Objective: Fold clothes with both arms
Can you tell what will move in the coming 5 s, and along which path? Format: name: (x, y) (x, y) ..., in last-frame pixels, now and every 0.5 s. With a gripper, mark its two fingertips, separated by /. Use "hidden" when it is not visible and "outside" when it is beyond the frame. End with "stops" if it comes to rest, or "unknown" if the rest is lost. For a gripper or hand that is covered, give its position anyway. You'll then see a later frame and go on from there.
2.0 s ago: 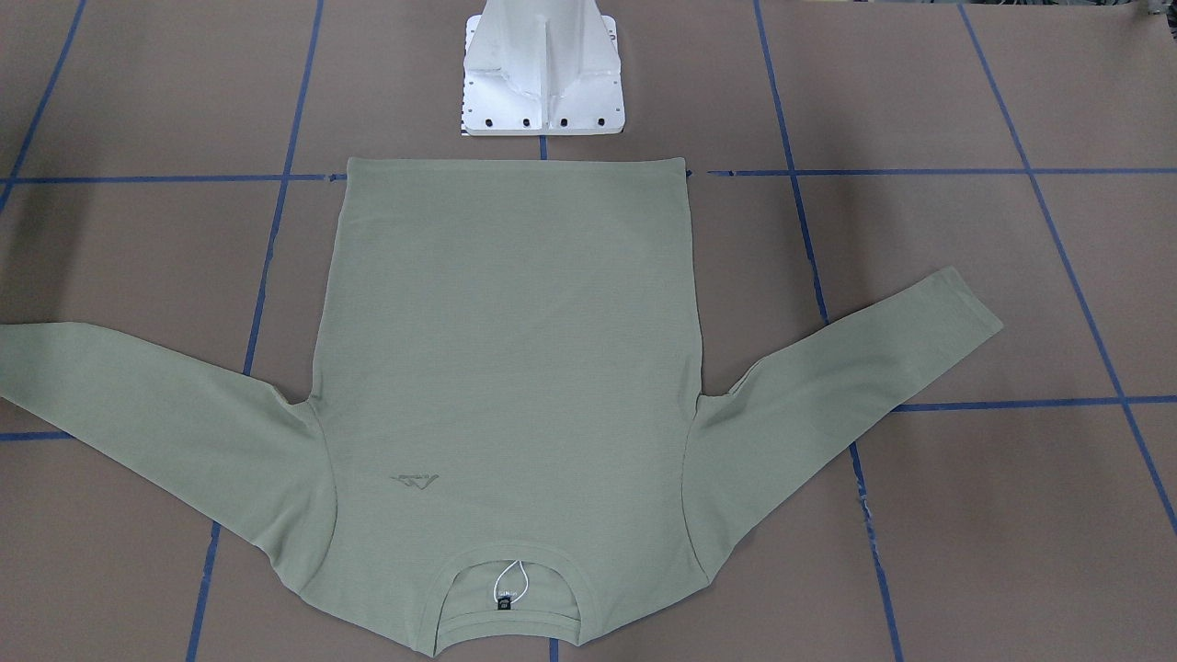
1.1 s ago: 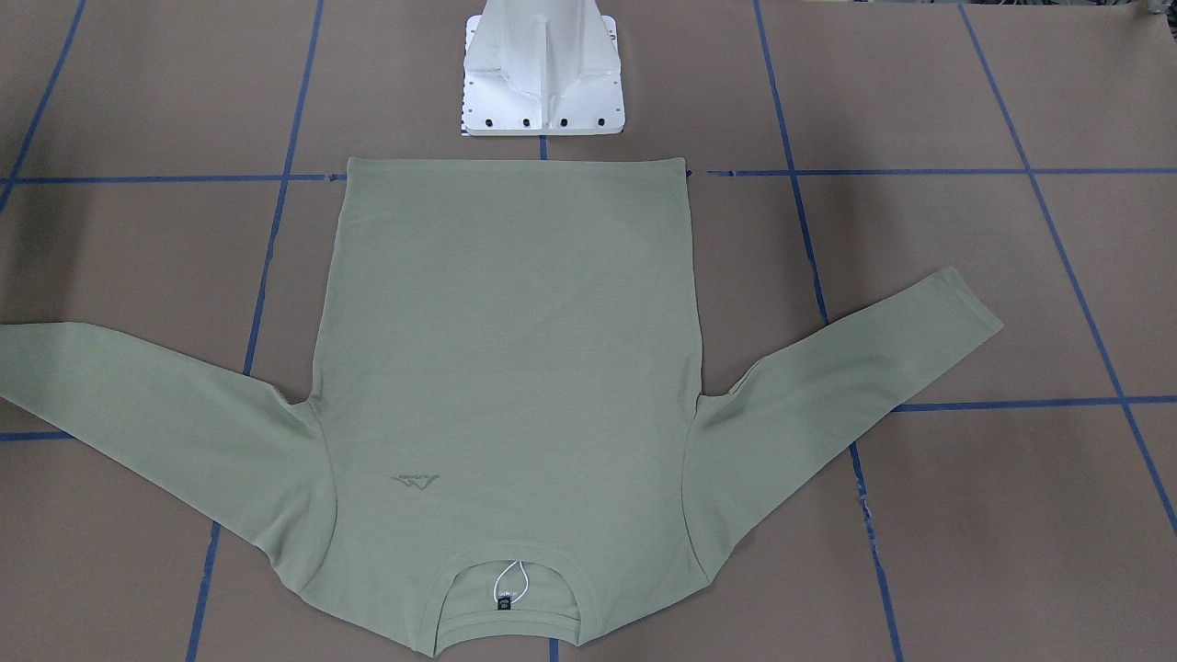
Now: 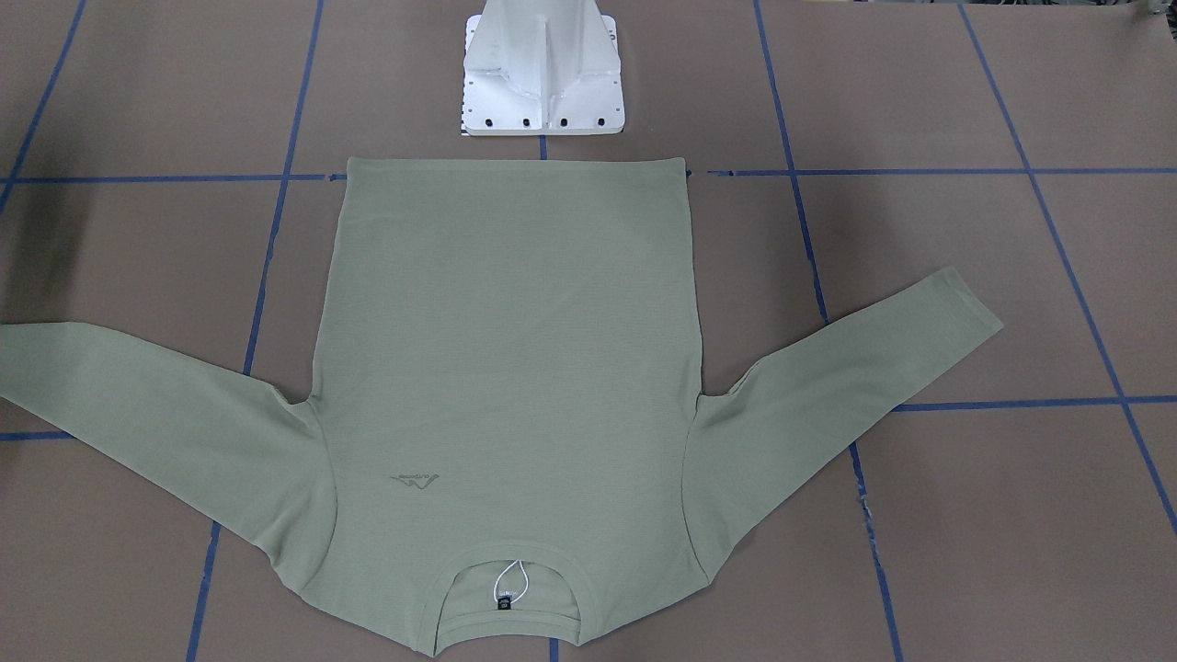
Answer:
robot's right gripper: outside outside outside outside (3, 332)/outside outside outside outside outside (1, 337)/outside (1, 335)/outside

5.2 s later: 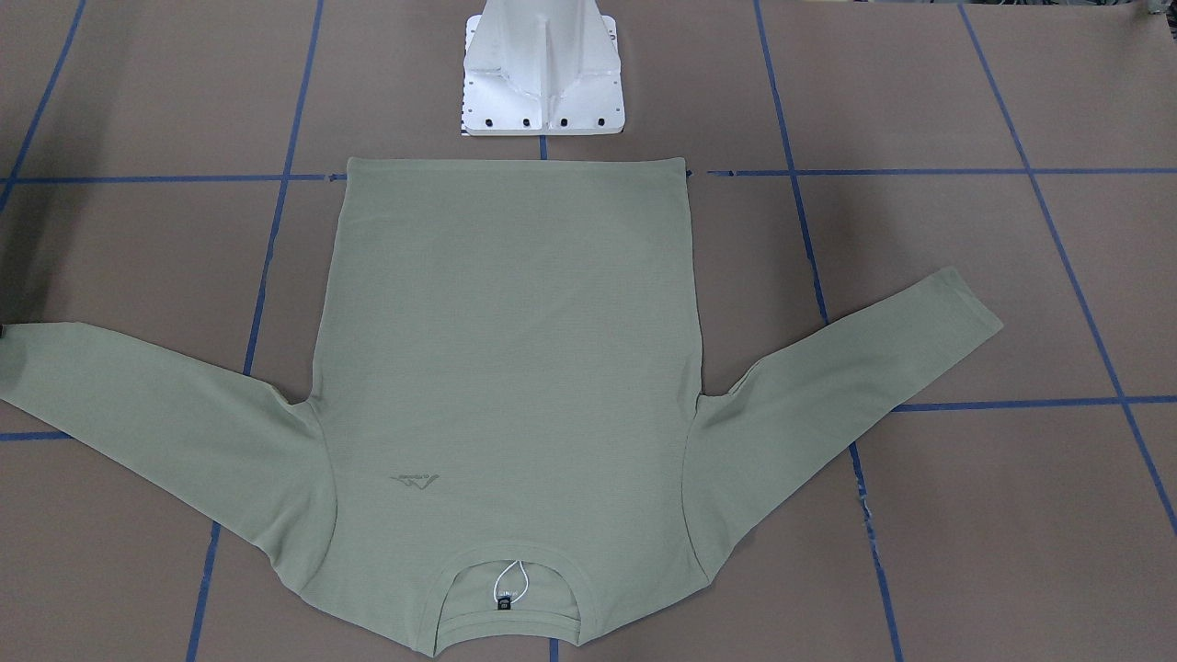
green long-sleeved shirt: (508, 406) (508, 406) (508, 406) (508, 407) (510, 407) (512, 408) (525, 408) (546, 408) (558, 407) stops
robot's right gripper: outside outside outside outside outside (11, 360)/(8, 361) (160, 400)/(158, 401) (356, 394)/(353, 395) (539, 375)/(536, 377) (616, 361)/(613, 362) (650, 339)/(648, 341)

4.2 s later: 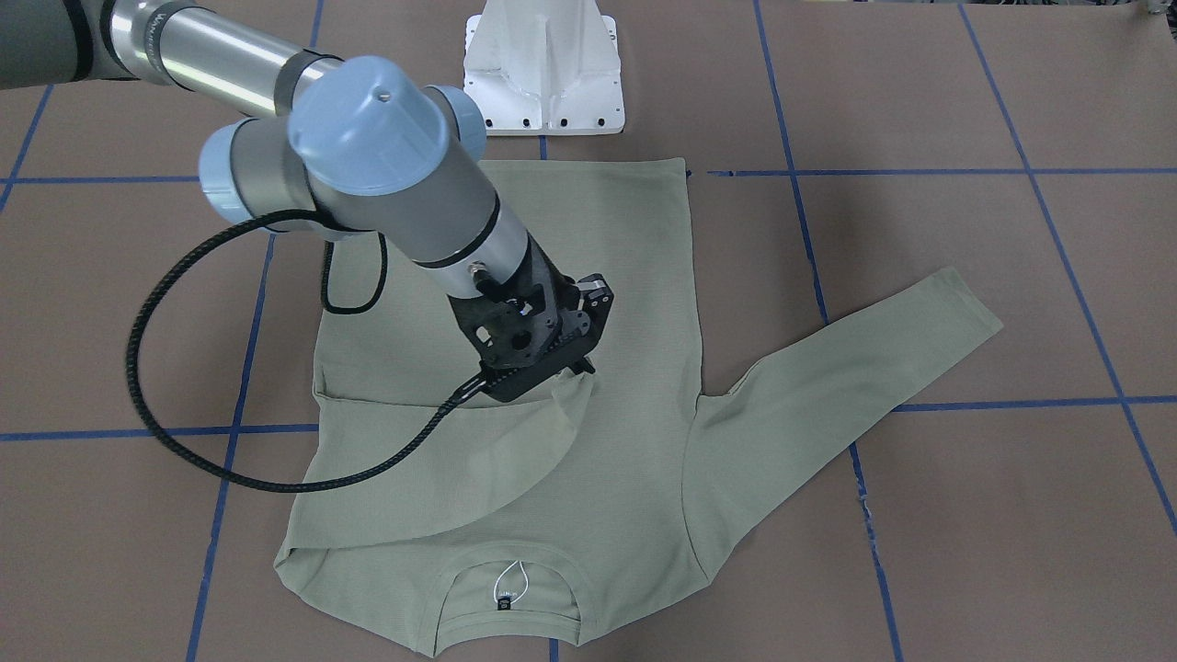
robot's left gripper: outside outside outside outside outside outside outside/(1126, 322) (1093, 315)/(1031, 315) (1004, 288)/(952, 294) (994, 292)/(942, 301) (1005, 298)/(951, 308)
robot's right gripper: (588, 368)/(585, 370) (636, 348)/(634, 350) (652, 351)/(649, 352) (680, 370)/(677, 372) (729, 356)/(701, 373) (738, 336)/(670, 366) (611, 319)/(537, 336) (399, 327)/(316, 334) (193, 309)/(103, 325) (110, 296)/(19, 315) (106, 292)/(15, 311)

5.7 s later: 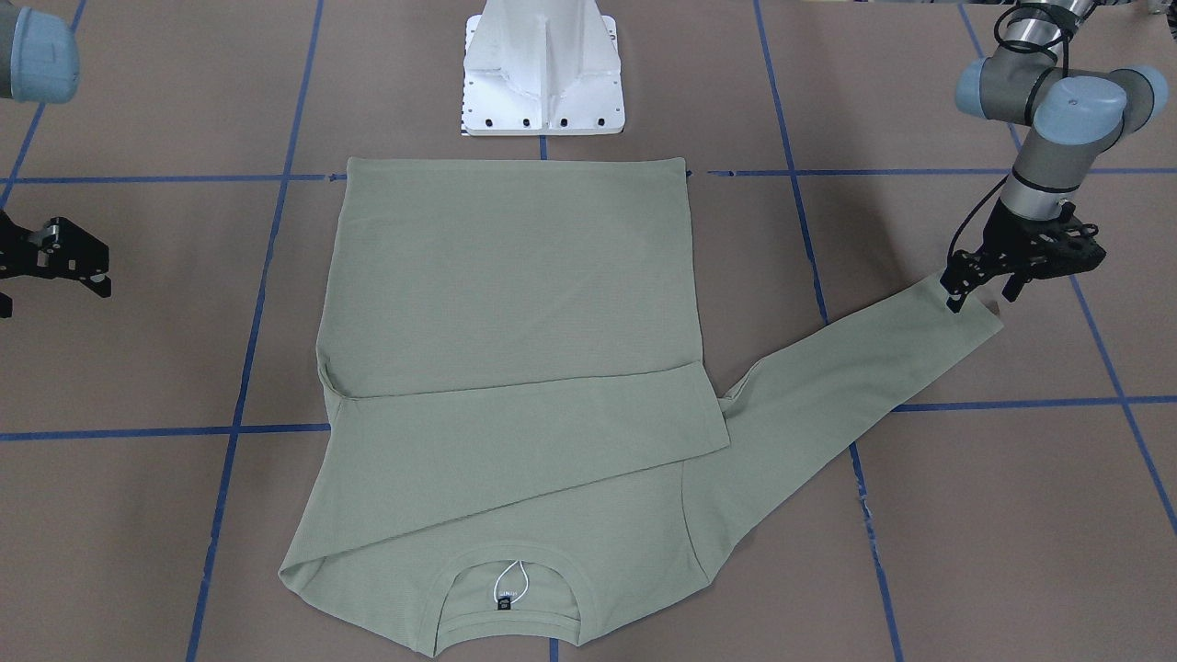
green long-sleeved shirt: (561, 405) (561, 405) (561, 405) (561, 405) (561, 405) (561, 405) (554, 405) (546, 406) (537, 407) (520, 408) (515, 407)
robot's left gripper: (1004, 300)/(952, 310) (1001, 303)/(949, 312) (998, 304)/(950, 313) (988, 308)/(956, 315) (980, 310)/(960, 315) (967, 311)/(963, 312) (955, 304)/(953, 305) (893, 295)/(892, 295) (789, 322)/(787, 322) (671, 351)/(669, 352) (487, 309)/(485, 310)
robot's right gripper: (106, 291)/(16, 310) (104, 291)/(13, 310) (104, 289)/(13, 308) (104, 287)/(13, 307) (104, 287)/(12, 307) (99, 288)/(7, 307) (94, 288)/(2, 306) (67, 283)/outside (8, 266)/outside outside outside

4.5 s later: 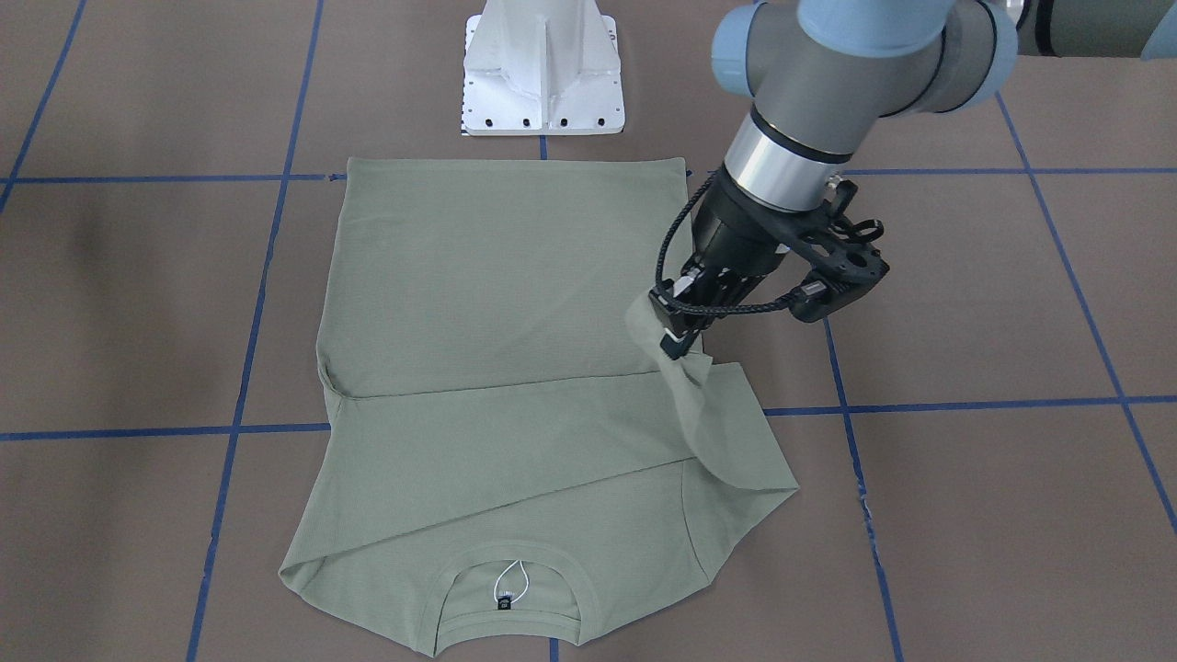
robot's left gripper: (675, 351)/(673, 351) (490, 310)/(489, 311) (399, 332)/(397, 333) (374, 340)/(372, 341) (333, 331)/(311, 339) (389, 331)/(318, 350) (563, 271)/(498, 278) (670, 229)/(602, 228) (742, 223)/(674, 215) (759, 207)/(692, 195) (751, 199)/(683, 188)
robot's right gripper: outside outside outside outside outside outside (32, 249)/outside (136, 241)/(62, 253) (267, 219)/(202, 224) (367, 192)/(308, 190) (395, 171)/(340, 165)

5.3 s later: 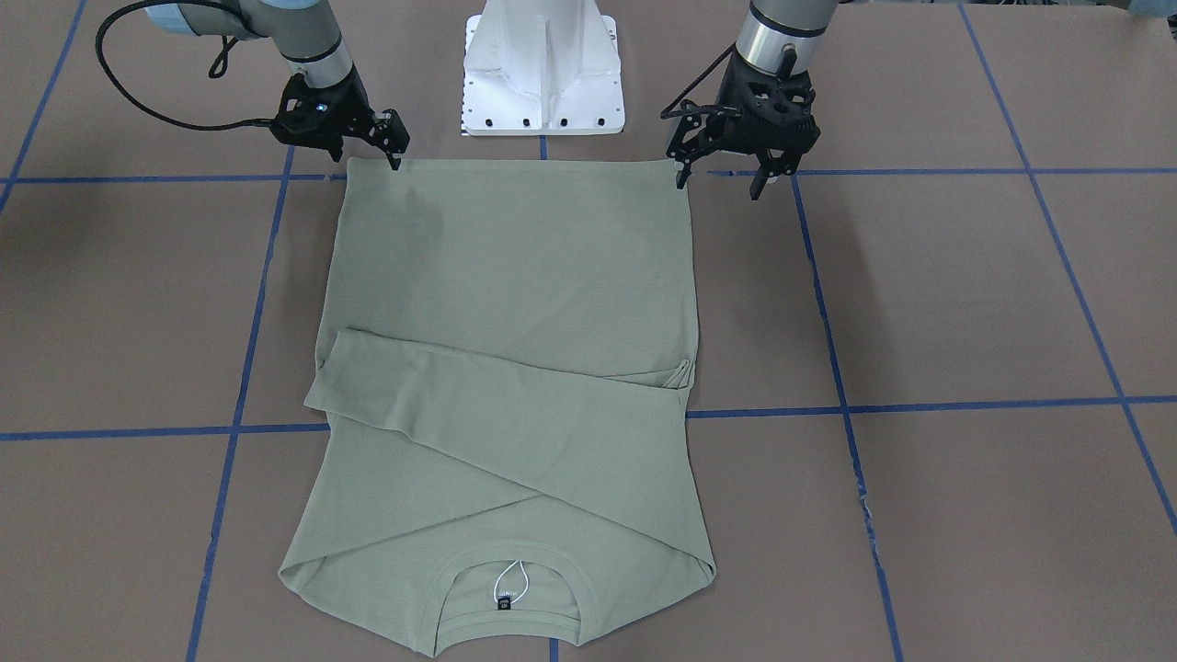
robot's left gripper: (749, 197)/(682, 186) (752, 186)/(684, 175) (750, 182)/(682, 170) (749, 178)/(681, 165) (750, 178)/(681, 165) (749, 177)/(680, 164) (747, 177)/(678, 164) (750, 178)/(681, 166) (722, 150)/(661, 152) (706, 147)/(651, 158) (705, 157)/(656, 169)
robot's right gripper: (396, 168)/(343, 161) (394, 169)/(342, 160) (380, 172)/(327, 161) (382, 171)/(331, 161) (378, 170)/(342, 163) (373, 170)/(349, 166) (365, 168)/(358, 166) stops

